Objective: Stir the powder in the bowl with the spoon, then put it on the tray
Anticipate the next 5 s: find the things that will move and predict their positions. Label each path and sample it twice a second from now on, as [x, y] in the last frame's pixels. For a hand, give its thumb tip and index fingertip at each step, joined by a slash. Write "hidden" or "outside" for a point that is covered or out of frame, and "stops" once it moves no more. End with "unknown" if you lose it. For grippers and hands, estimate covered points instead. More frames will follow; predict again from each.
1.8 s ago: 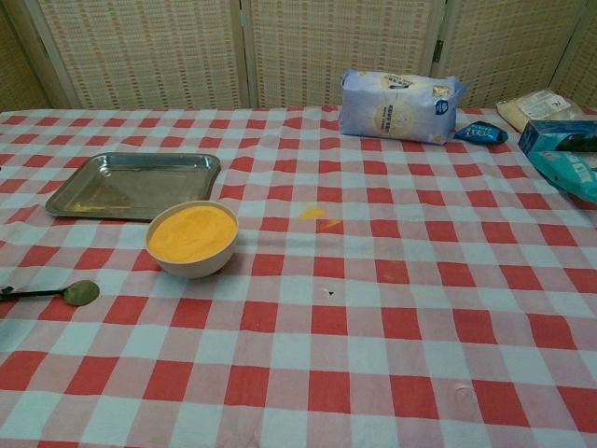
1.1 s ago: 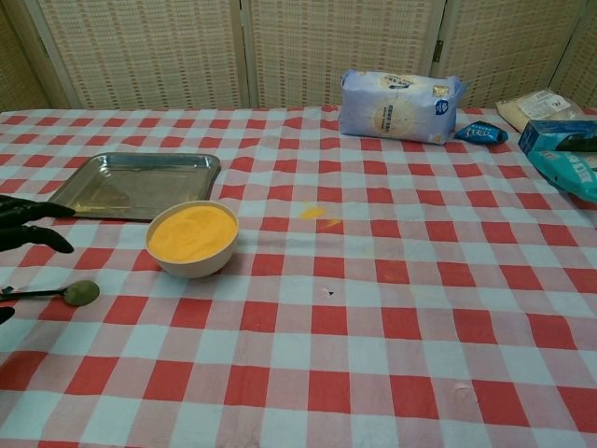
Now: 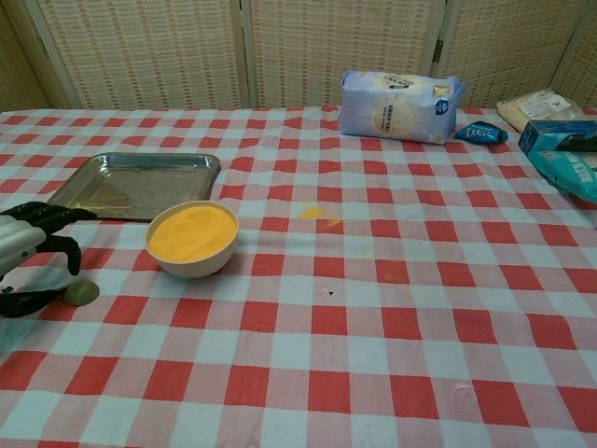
dark metal spoon: [52, 294] [52, 294] [50, 295] [47, 292] [45, 254] [110, 215] [162, 220] [171, 226] stops
five-fingered robot hand: [57, 294]/[75, 273] [49, 299]/[60, 286] [49, 300]/[55, 289] [48, 295]/[50, 288] [45, 259]/[48, 251] [108, 221]/[112, 212] [159, 223]/[170, 207] [153, 221]/[171, 198] [121, 216]/[134, 198] [112, 220]/[121, 204] [122, 221]/[128, 208]

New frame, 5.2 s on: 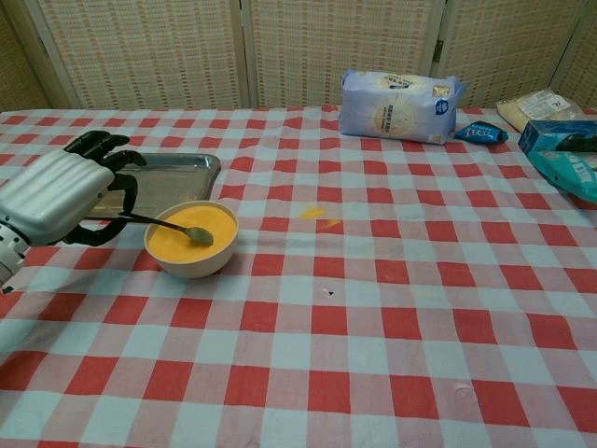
dark metal spoon: [171, 226] [170, 225] [164, 230] [158, 236] [157, 223] [174, 217] [185, 218] [177, 221] [159, 233] [161, 219] [185, 199]
five-fingered robot hand: [125, 220]/[127, 212] [125, 221]/[125, 214] [121, 221]/[120, 214] [113, 223]/[113, 215] [110, 215]/[110, 207] [128, 207]/[127, 200] [140, 205]/[140, 198] [131, 211]/[132, 203] [114, 224]/[115, 217] [117, 203]/[117, 195] [140, 189]/[140, 182]

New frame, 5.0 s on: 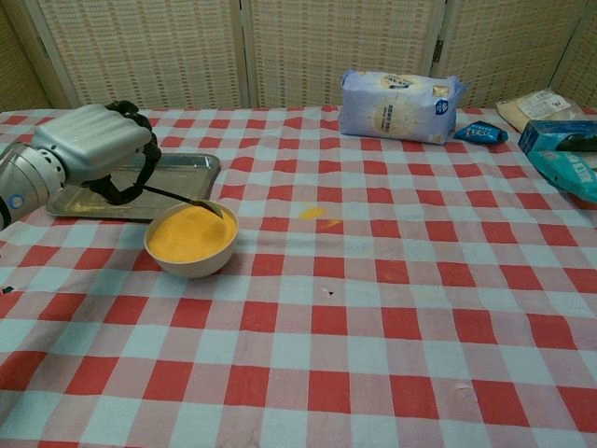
dark metal spoon: [185, 199] [174, 198] [163, 206] [151, 212] [146, 209] [150, 218] [167, 213] [182, 201] [153, 205] [152, 214] [168, 206]
five-fingered robot hand: [140, 189]/[140, 182] [130, 176]/[132, 169] [117, 186]/[120, 179] [102, 191]/[104, 183] [98, 183]/[99, 175] [104, 192]/[105, 183] [121, 189]/[122, 181] [137, 177]/[137, 170] [107, 179]/[108, 171] [111, 186]/[112, 178] [127, 180]/[129, 172]

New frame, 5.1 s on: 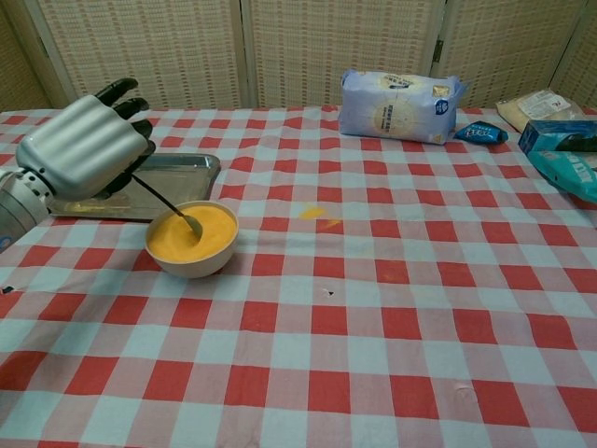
dark metal spoon: [170, 204] [176, 195] [173, 199] [168, 204] [149, 206] [140, 210] [151, 197] [154, 188] [137, 162] [135, 164] [148, 187]
five-fingered robot hand: [129, 178]/[131, 171] [131, 172]/[132, 164] [129, 175]/[130, 167] [124, 177]/[127, 170] [104, 179]/[107, 172] [93, 182]/[96, 174] [103, 169]/[103, 161] [105, 165]/[105, 157] [91, 148]/[90, 141] [87, 146]/[95, 130] [96, 152]/[119, 118]

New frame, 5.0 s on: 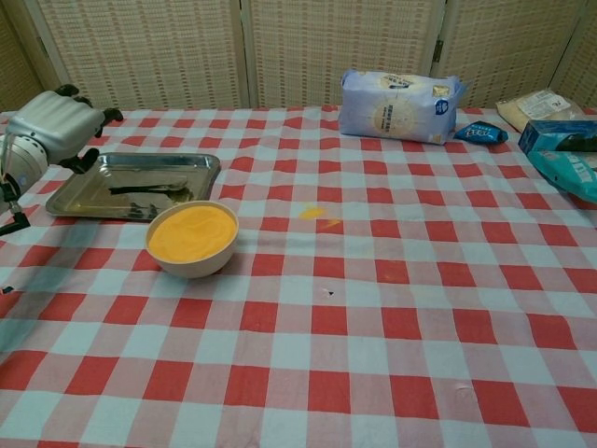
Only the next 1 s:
five-fingered robot hand: [96, 152]/[120, 118] [116, 173]/[139, 116] [30, 175]/[60, 91]

